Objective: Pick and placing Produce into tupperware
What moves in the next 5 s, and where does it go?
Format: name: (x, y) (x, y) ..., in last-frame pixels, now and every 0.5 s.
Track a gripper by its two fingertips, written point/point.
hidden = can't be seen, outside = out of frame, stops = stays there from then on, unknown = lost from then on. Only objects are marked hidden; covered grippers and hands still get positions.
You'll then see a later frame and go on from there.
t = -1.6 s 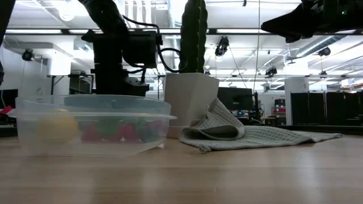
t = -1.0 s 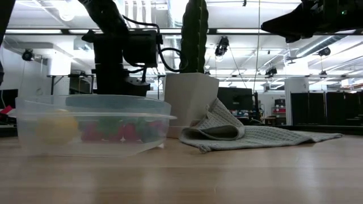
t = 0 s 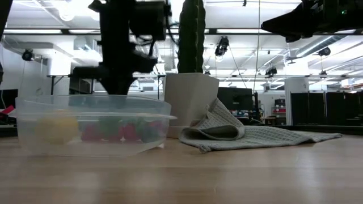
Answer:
robot's left gripper: (122, 111)/(122, 111) (113, 100)/(113, 100) (100, 111)/(99, 112) (105, 112)/(96, 119) (103, 120)/(91, 127) (106, 122)/(95, 129) (105, 128)/(93, 135) (106, 129)/(95, 137) (108, 130)/(98, 138) (109, 132)/(99, 139) (106, 134)/(98, 140)

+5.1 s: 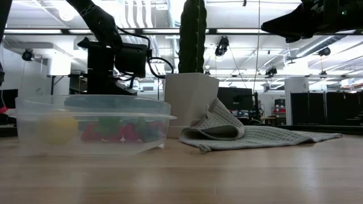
dark blue round fruit: hidden hidden hidden hidden hidden (120, 82) (121, 74) (111, 103) (96, 131) (91, 134) (89, 133)
robot's left gripper: (105, 135)/(99, 139) (104, 136)/(101, 138) (104, 136)/(101, 138) (108, 132)/(104, 134) (110, 122)/(106, 123) (124, 88)/(121, 88) (126, 77)/(122, 75) (119, 98)/(113, 96) (117, 109)/(105, 107) (129, 92)/(120, 89) (138, 92)/(146, 85)

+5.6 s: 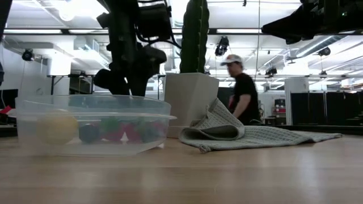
robot's left gripper: (131, 112)/(142, 107) (131, 121)/(142, 117) (132, 126)/(143, 122) (131, 127)/(143, 123) (131, 132)/(142, 128) (135, 129)/(147, 125) (138, 129)/(141, 127) (136, 128)/(136, 128) (133, 119)/(133, 119) (130, 95)/(130, 95) (127, 63)/(127, 63)

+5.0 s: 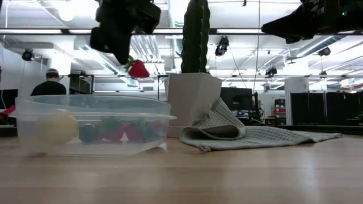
red toy strawberry: (137, 69) (129, 84) (120, 100) (124, 110) (132, 119) (139, 129) stops
robot's left gripper: (127, 63)/(127, 63) (107, 85)/(107, 85) (103, 96)/(103, 96) (108, 94)/(109, 88) (133, 80)/(139, 79) (146, 103)/(152, 101) (139, 120)/(151, 116) (138, 119)/(150, 116) (130, 121)/(143, 119) (136, 124)/(150, 122) (139, 134)/(154, 132)
robot's right gripper: (262, 29)/(261, 30) (262, 29)/(261, 30) (262, 29)/(261, 30) (262, 29)/(261, 30) (262, 30)/(261, 31) (262, 33)/(261, 34) (262, 34)/(262, 35) stops

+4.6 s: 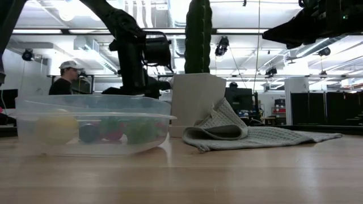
yellow toy banana: hidden hidden hidden (122, 103) (115, 91) (105, 88) (108, 117) (115, 137) stops
robot's left gripper: (136, 126)/(150, 123) (139, 135)/(153, 133) (141, 137)/(145, 137) (134, 123)/(134, 123) (123, 81)/(123, 81) (110, 87)/(110, 87) (113, 105)/(115, 101) (184, 29)/(187, 18) outside (91, 11)/(84, 2) (82, 28)/(80, 26)
robot's right gripper: (263, 36)/(262, 37) (263, 37)/(262, 38) (263, 37)/(262, 38) (263, 36)/(262, 37) (263, 36)/(262, 37) (262, 30)/(261, 31) (263, 26)/(262, 28) (263, 16)/(262, 18) (269, 16)/(267, 18) (279, 13)/(278, 15) (289, 24)/(288, 26)

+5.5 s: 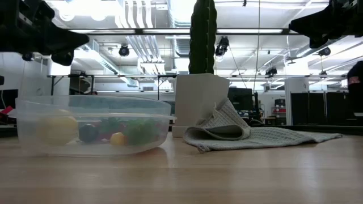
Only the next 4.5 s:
robot's left gripper: (85, 44)/(85, 44) (87, 58)/(87, 58) (88, 59)/(88, 59) (89, 59)/(89, 59) (90, 62)/(90, 62) stops
robot's right gripper: (290, 25)/(289, 27) (290, 26)/(289, 28) (291, 33)/(290, 34) (311, 14)/(311, 14) (300, 35)/(300, 35) (297, 43)/(297, 43) (295, 52)/(295, 52) stops

